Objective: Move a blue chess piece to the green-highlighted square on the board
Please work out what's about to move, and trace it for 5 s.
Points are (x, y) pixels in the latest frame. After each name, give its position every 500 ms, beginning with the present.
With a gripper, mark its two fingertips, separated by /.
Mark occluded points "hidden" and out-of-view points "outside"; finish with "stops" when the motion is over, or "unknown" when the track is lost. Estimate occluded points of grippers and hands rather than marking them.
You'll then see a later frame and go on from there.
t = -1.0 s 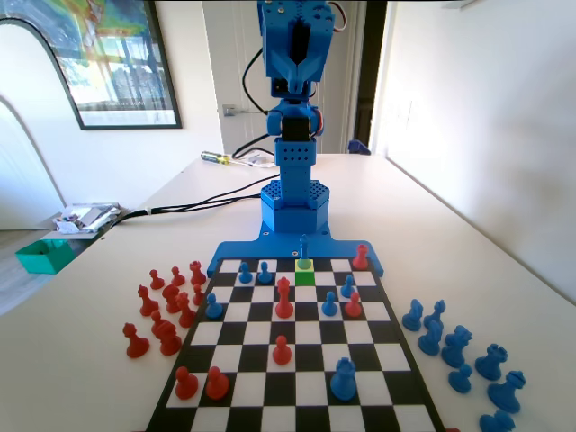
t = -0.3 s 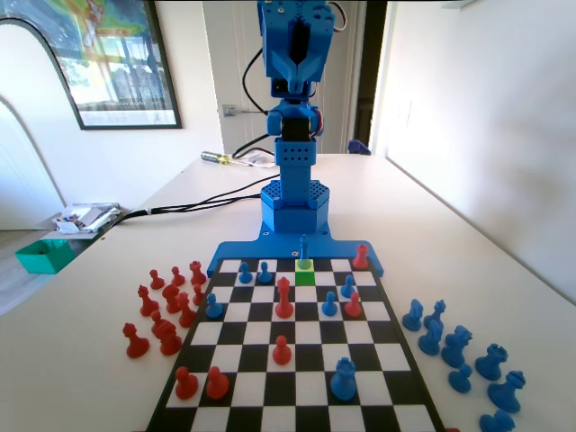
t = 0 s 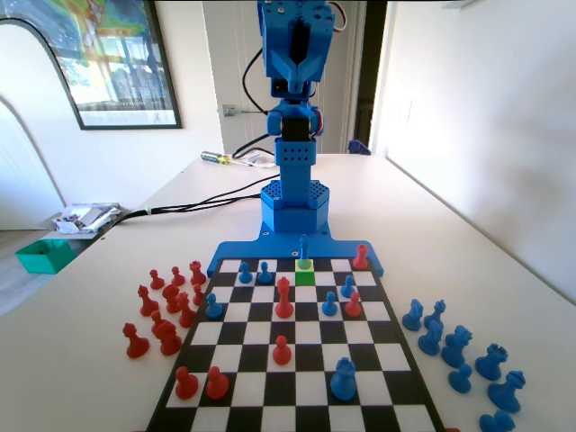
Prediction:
gripper: (289, 111)/(289, 111) (289, 111)/(289, 111) (293, 91)/(293, 91) (287, 130)/(287, 130) (294, 207)/(301, 201) (296, 248)/(303, 239) (302, 263)/(307, 255) (307, 269)/(312, 261) (307, 269)/(308, 267) (304, 273)/(305, 270) (304, 289)/(306, 287)

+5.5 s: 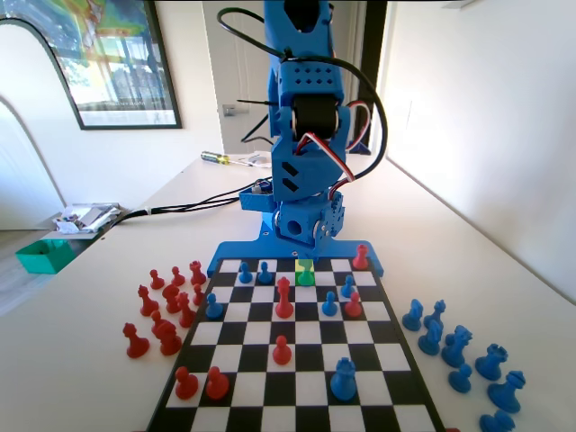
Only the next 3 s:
gripper: (306, 286)/(308, 283) (305, 280)/(307, 277) (305, 283)/(311, 276) (304, 274)/(313, 263) (303, 194)/(304, 193) (294, 96)/(294, 96) (286, 113)/(286, 113)

